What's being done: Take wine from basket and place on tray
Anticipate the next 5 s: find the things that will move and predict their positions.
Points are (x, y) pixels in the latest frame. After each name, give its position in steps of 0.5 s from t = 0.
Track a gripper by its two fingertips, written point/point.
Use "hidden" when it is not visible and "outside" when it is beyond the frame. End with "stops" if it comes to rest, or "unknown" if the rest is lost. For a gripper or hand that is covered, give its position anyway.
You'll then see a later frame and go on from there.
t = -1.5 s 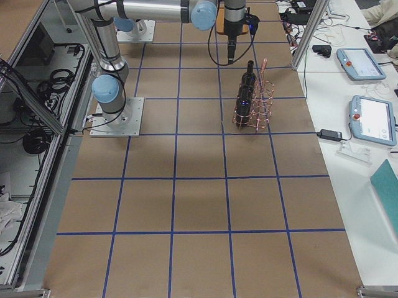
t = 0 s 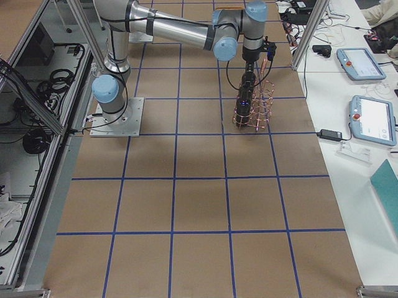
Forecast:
dark wine bottle: (246, 96) (246, 96) (246, 96) (244, 89) (242, 73) (232, 59) (221, 46) (215, 42) (213, 45) stops
left gripper: (248, 74)/(248, 71) (248, 77)/(248, 73) (248, 77)/(248, 74) (246, 69)/(246, 66) (243, 51)/(243, 49) (233, 39)/(233, 37) (221, 27)/(221, 25) (215, 24)/(215, 22) (214, 28)/(214, 26) (219, 34)/(219, 31) (224, 39)/(224, 36)

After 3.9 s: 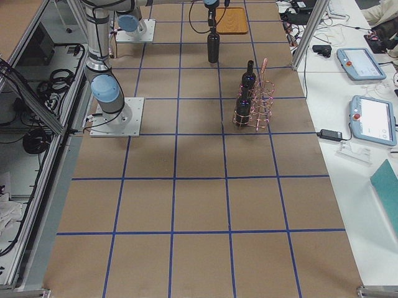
dark wine bottle: (213, 45) (213, 46) (212, 47) (212, 48) (212, 48) (212, 48) (212, 48) (212, 47) (218, 36) (226, 21) (233, 6)
left gripper: (213, 27)/(213, 25) (218, 33)/(218, 31) (224, 38)/(224, 36) (226, 43)/(226, 40) (219, 44)/(219, 40) (214, 44)/(214, 41) stops

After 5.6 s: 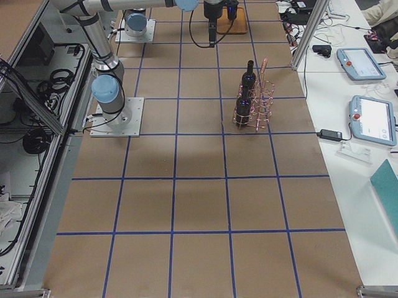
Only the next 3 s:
left gripper: (212, 47)/(212, 44) (212, 44)/(212, 41) (213, 42)/(213, 39) stops

